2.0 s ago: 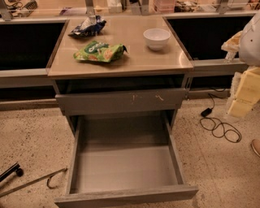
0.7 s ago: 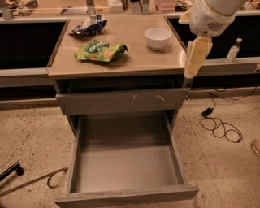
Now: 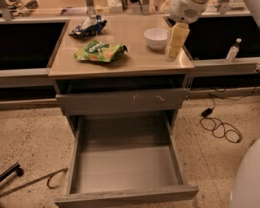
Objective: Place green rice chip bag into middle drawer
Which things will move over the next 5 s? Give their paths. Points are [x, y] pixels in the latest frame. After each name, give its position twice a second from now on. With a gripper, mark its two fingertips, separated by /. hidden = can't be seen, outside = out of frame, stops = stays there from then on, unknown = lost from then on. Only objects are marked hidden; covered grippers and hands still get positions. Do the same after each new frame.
green rice chip bag: [100, 52] [100, 52] [100, 52] [100, 52] [100, 52] [100, 52] [100, 52] [100, 52] [99, 52] [100, 50] [104, 45]
robot gripper: [169, 60]/[161, 9] [164, 61]/[155, 11] [151, 62]/[141, 16] [133, 64]/[122, 21] [127, 65]/[116, 23] [123, 66]/[111, 25] [119, 69]/[106, 30] [112, 67]/[105, 39] [108, 62]/[104, 44] [108, 57]/[105, 42] [114, 50]/[112, 35]

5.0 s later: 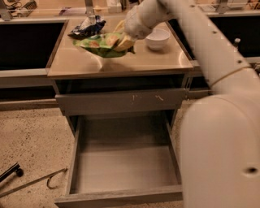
green rice chip bag: [104, 45] [109, 35] [109, 54] [109, 71] [107, 73] [112, 102] [113, 134] [118, 147] [122, 160] [121, 165] [119, 162]
robot gripper: [114, 50]/[112, 35] [120, 41]/[119, 24] [121, 61]/[121, 42] [121, 77]/[121, 60] [119, 79]/[119, 61] [122, 110]/[122, 95] [123, 142]/[123, 129] [127, 155]/[128, 142] [131, 167]/[132, 156] [129, 172]/[131, 162] [126, 170]/[128, 160]

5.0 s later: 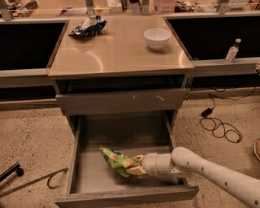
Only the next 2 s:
green rice chip bag: [119, 162] [118, 161] [118, 162] [117, 163] [113, 166]
robot gripper: [126, 170]/[128, 160] [125, 169]/[126, 160] [124, 170]/[126, 161] [124, 171]/[127, 160] [123, 175]/[128, 157]

